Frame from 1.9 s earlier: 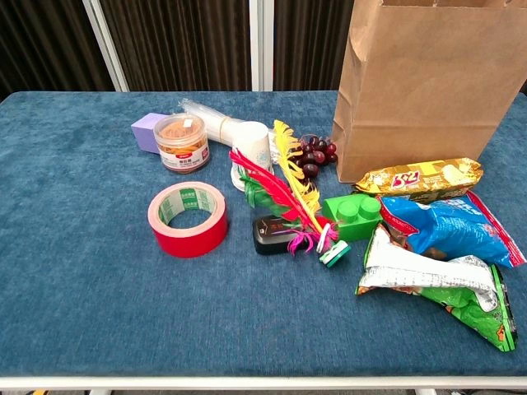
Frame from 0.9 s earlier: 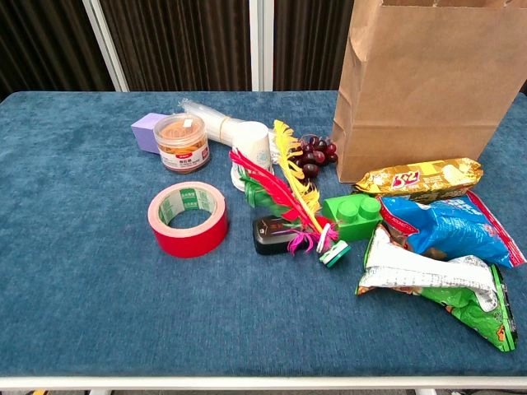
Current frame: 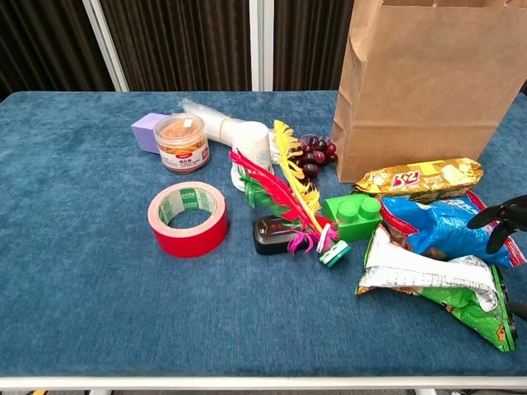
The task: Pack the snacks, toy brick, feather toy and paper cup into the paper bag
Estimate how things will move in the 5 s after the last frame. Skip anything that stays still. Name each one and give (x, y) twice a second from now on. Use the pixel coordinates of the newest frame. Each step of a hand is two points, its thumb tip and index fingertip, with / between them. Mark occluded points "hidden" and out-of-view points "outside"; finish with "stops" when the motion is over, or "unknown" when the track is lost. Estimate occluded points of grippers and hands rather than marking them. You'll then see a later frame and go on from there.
green and white snack bag: (436, 282) (425, 281) (424, 280) (425, 279) (437, 271) (452, 255) (461, 220) (391, 76) hidden hidden hidden
silver and black robot hand: (510, 307)/(469, 225) (476, 309)/(443, 227) (471, 322)/(436, 227) (466, 314)/(436, 233) (477, 293)/(446, 225) (493, 266)/(467, 219) (513, 230)/(497, 185) outside outside outside outside

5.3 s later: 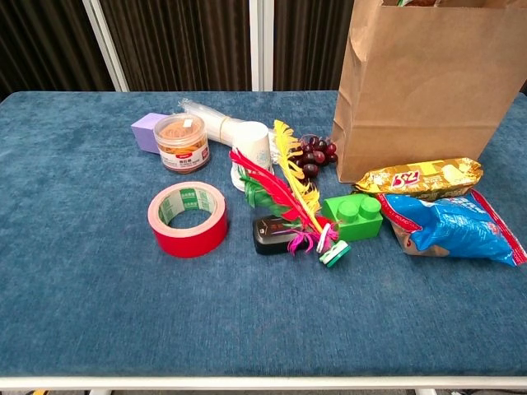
green and white snack bag: (420, 2) (489, 12) hidden hidden hidden hidden hidden hidden hidden hidden hidden
blue snack bag: (450, 227) (450, 227) (450, 227) (450, 227) (450, 227) (450, 227) (450, 227) (453, 229) (462, 219) (472, 126) hidden
silver and black robot hand: outside outside outside outside (523, 215)/(497, 145) (491, 246)/(450, 176) (464, 255)/(423, 191) (453, 252)/(419, 198) (457, 230)/(436, 184) (477, 154)/(450, 80) outside

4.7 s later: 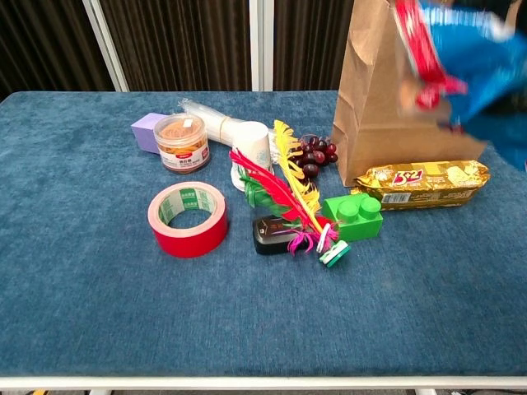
blue snack bag: (476, 72) hidden hidden hidden (512, 2) hidden hidden hidden hidden hidden hidden
silver and black robot hand: (486, 111)/(455, 21) outside outside outside outside outside outside (497, 171)/(447, 118) (479, 191)/(435, 142) (464, 214)/(420, 164) (456, 223)/(413, 171)

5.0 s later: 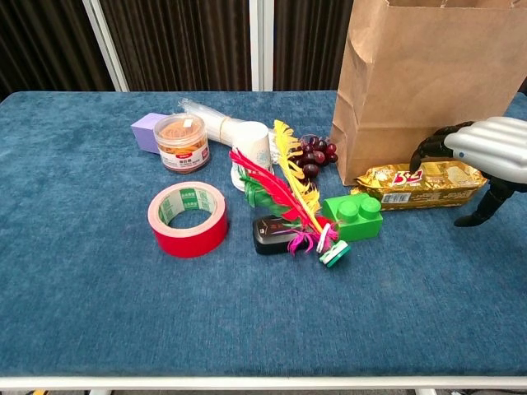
gold biscuit pack: (422, 185) (422, 185) (427, 190) (433, 197) (442, 205) (451, 210) (436, 165) hidden hidden hidden hidden
silver and black robot hand: (456, 223)/(413, 171) (449, 225)/(402, 160) (449, 227)/(401, 161) (449, 229)/(401, 164) (450, 229)/(406, 171) (449, 230)/(421, 185) (431, 187)/(411, 138) outside outside outside outside

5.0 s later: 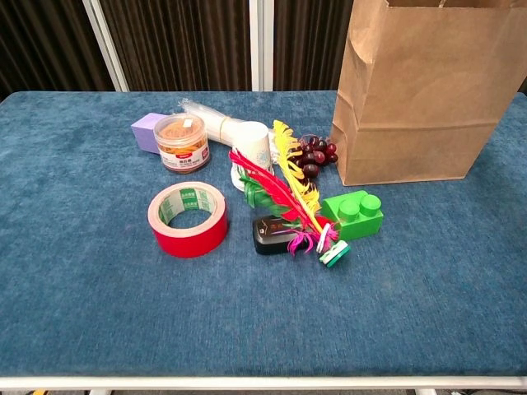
green toy brick: (352, 216) (352, 216) (352, 216) (352, 216) (352, 216) (352, 216) (352, 216) (352, 216) (354, 219) (357, 222) (359, 225)
silver and black robot hand: outside outside outside outside outside (359, 135)/(305, 66) (377, 200)/(321, 145) (377, 230)/(322, 181) (373, 238)/(320, 190) (377, 243)/(324, 194) (375, 247)/(329, 204)

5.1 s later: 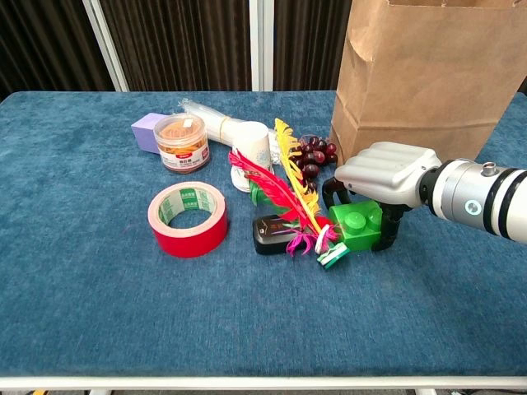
green toy brick: (359, 225) (357, 207) (278, 36) hidden hidden hidden hidden hidden hidden hidden hidden
silver and black robot hand: (375, 248)/(330, 206) (371, 230)/(329, 184) (294, 60)/(255, 31) outside outside outside outside outside (286, 47)/(244, 21) (308, 188)/(271, 123) (329, 220)/(296, 144)

